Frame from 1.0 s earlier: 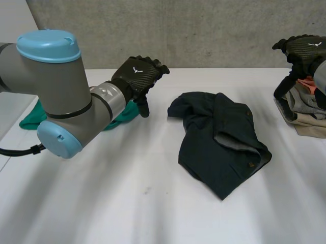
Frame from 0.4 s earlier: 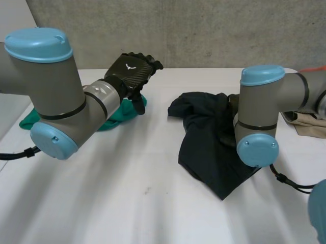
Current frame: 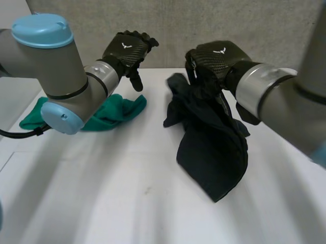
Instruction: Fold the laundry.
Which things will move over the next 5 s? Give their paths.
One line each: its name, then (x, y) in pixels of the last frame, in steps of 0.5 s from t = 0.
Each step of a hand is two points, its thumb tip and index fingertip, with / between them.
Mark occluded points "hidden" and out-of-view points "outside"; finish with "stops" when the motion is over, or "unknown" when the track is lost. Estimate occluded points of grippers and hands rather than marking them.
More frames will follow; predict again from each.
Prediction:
dark navy shorts: (210, 135) (196, 128) (149, 141) (151, 146) (152, 145) (159, 146) (166, 147) (172, 139) (171, 92) (171, 96) (175, 117)
green garment: (83, 114) (83, 114) (83, 114) (83, 114) (83, 114) (83, 114) (83, 114) (83, 114) (83, 114) (77, 113) (75, 112)
left robot hand: (139, 89)/(157, 44) (130, 81)/(137, 70) (124, 72)/(131, 57) (130, 94)/(137, 80) (125, 101)/(132, 85) (126, 116)/(134, 99) (128, 131)/(137, 113) (126, 116)/(135, 102) (85, 40)/(92, 27) (101, 15)/(94, 2) (128, 106)/(133, 89)
right robot hand: (203, 94)/(194, 85) (234, 57)/(232, 52) (234, 111)/(228, 55) (183, 174)/(180, 134) (176, 180)/(171, 157) (187, 170)/(185, 149) (197, 161)/(198, 141) (211, 133)/(210, 118) (269, 33)/(263, 24) (240, 27)/(245, 1) (226, 122)/(221, 100)

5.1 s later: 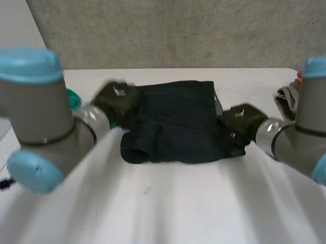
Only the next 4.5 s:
dark navy shorts: (176, 122) (173, 119) (171, 117) (171, 111) (178, 89) (180, 72) (171, 84) (182, 125) (183, 127) (183, 128)
green garment: (75, 112) (75, 112) (75, 112) (76, 112) (79, 113) (82, 113) (85, 114) stops
left robot hand: (133, 129)/(143, 112) (132, 129)/(140, 114) (130, 129)/(136, 115) (126, 119)/(131, 106) (113, 69)/(118, 53) (106, 38)/(111, 21) (120, 85)/(128, 69) (128, 115)/(135, 104) (129, 133)/(137, 121) (130, 146)/(138, 135)
right robot hand: (225, 144)/(217, 125) (223, 140)/(215, 122) (220, 136)/(213, 120) (222, 123)/(215, 108) (242, 76)/(235, 61) (253, 46)/(247, 29) (240, 87)/(232, 70) (248, 136)/(239, 122) (242, 137)/(234, 124) (238, 138)/(230, 125)

